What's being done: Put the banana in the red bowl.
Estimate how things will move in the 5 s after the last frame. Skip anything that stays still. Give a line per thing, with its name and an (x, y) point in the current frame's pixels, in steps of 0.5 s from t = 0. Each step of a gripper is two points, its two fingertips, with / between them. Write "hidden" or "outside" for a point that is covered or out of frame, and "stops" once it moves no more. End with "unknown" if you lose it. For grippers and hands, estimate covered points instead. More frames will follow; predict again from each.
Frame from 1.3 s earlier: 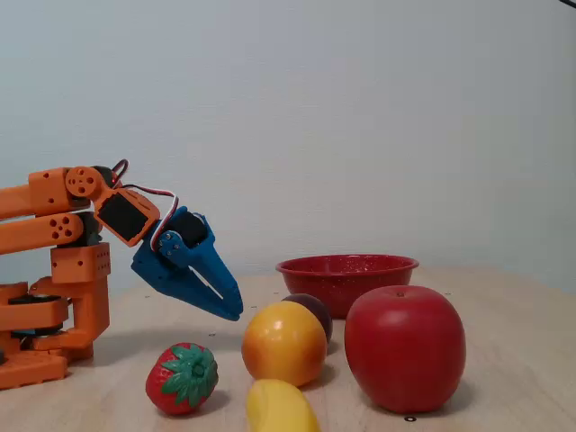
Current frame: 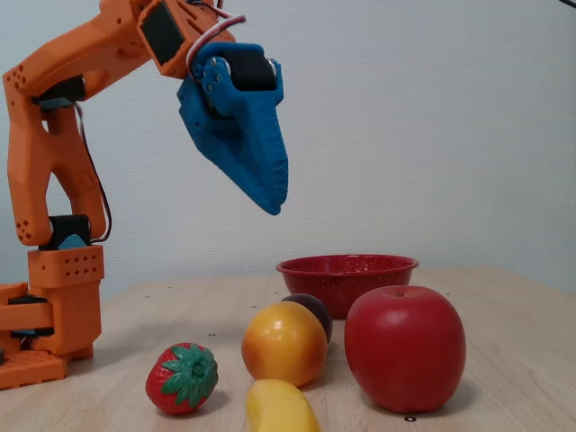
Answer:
yellow banana: (282, 419) (282, 419) (282, 419) (279, 419) (277, 419) (275, 419) (317, 319) (359, 218) (357, 179) (339, 200) (336, 232)
blue gripper: (274, 214)/(279, 212) (224, 280)/(271, 272) (173, 335)/(288, 316) (190, 367)/(302, 355) (206, 400)/(317, 393) (223, 430)/(331, 430) (278, 327)/(365, 321) (333, 222)/(398, 211) (340, 188)/(382, 163) (323, 211)/(355, 182) (319, 242)/(350, 213)

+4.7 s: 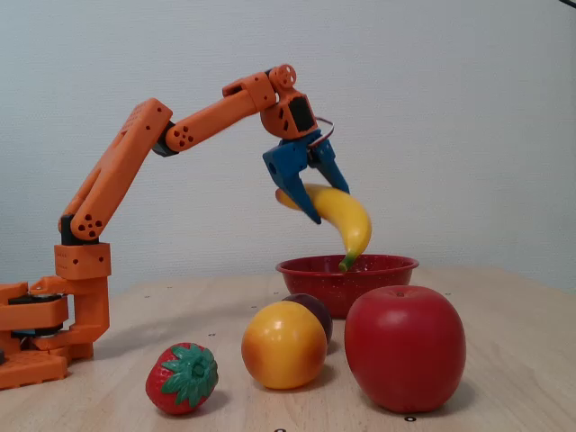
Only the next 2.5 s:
yellow banana: (337, 213) (336, 244) (378, 252) (370, 255) (348, 258) (345, 258)
blue gripper: (319, 223)/(349, 196) (320, 254)/(351, 225) (331, 236)/(358, 220) (329, 163)/(335, 155) (266, 182)/(272, 173) (229, 234)/(233, 224)

